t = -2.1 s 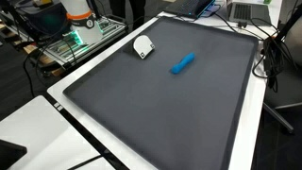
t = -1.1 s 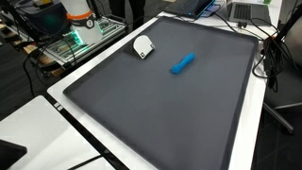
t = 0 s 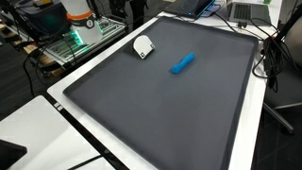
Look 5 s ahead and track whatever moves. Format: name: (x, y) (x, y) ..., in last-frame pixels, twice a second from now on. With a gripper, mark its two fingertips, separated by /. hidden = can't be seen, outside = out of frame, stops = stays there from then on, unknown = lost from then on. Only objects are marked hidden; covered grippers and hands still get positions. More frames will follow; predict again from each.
gripper: (128, 15)/(146, 8) (130, 19)/(148, 16) (133, 27)/(150, 25) (135, 34)/(151, 33) (136, 38)/(152, 38) (137, 39)/(152, 39) (137, 41)/(153, 41) (137, 42)/(152, 43) (137, 41)/(152, 43) (138, 42)/(152, 43) (140, 42)/(151, 44)

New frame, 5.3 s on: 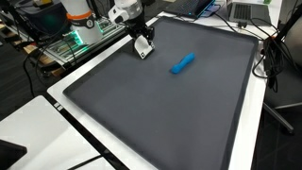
white dough scraper: (144, 46) (145, 46) (145, 46) (146, 45) (154, 31) (168, 16) (178, 22) (187, 29) (195, 36) stops
gripper: (141, 43)/(150, 44) (143, 43)/(148, 44) (147, 44)/(148, 44) (148, 43)/(148, 43) (154, 29)/(155, 29) (164, 11)/(165, 11) (180, 19)/(181, 19) (187, 31)/(187, 30) (191, 36)/(191, 35) stops

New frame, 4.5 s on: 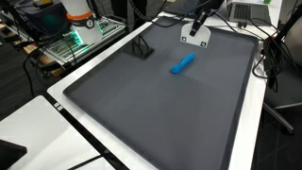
white dough scraper: (196, 36) (195, 37) (194, 41) (196, 44) (197, 47) (198, 48) (197, 49) (196, 50) (195, 51) stops
gripper: (192, 36)/(192, 35) (191, 36)/(191, 36) (191, 41)/(191, 40) (193, 44)/(193, 44) (194, 46)/(194, 46) (194, 48)/(195, 47) (194, 49)/(194, 48) (193, 50)/(193, 49) (192, 51)/(192, 51) stops

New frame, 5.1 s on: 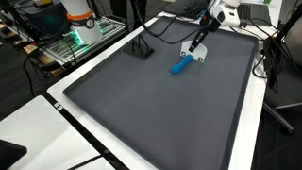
white dough scraper: (193, 51) (191, 51) (187, 50) (189, 47) (191, 46) (190, 49) (190, 52) (189, 53) (188, 55) stops
gripper: (190, 51)/(190, 51) (187, 51)/(188, 50) (183, 50)/(183, 49) (185, 46)/(185, 46) (187, 45)/(187, 45) (186, 49)/(187, 48) (186, 51)/(186, 51) (185, 53)/(185, 52) (185, 54)/(185, 54) stops

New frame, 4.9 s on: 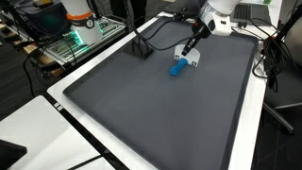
white dough scraper: (187, 56) (184, 54) (180, 51) (182, 49) (182, 51) (182, 53) (182, 55) (181, 56) (180, 57) (179, 56) (178, 54)
gripper: (183, 55)/(184, 55) (179, 53)/(180, 53) (177, 51)/(177, 51) (178, 47)/(179, 47) (177, 51)/(177, 50) (178, 53)/(178, 52) (178, 54)/(178, 54) (177, 56)/(177, 55) (176, 56)/(176, 56) (174, 56)/(175, 55) (172, 54)/(173, 54)

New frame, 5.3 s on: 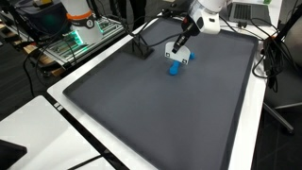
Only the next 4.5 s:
white dough scraper: (177, 53) (179, 53) (181, 53) (181, 56) (181, 58) (179, 60) (178, 61) (176, 61) (173, 60) (169, 59)
gripper: (174, 52)/(174, 52) (176, 49)/(177, 49) (177, 52)/(177, 52) (176, 56)/(177, 55) (176, 58)/(177, 58) (175, 60)/(176, 59) (174, 61)/(174, 60) (172, 61)/(173, 60) (169, 60)/(169, 59) (165, 59)/(166, 58)

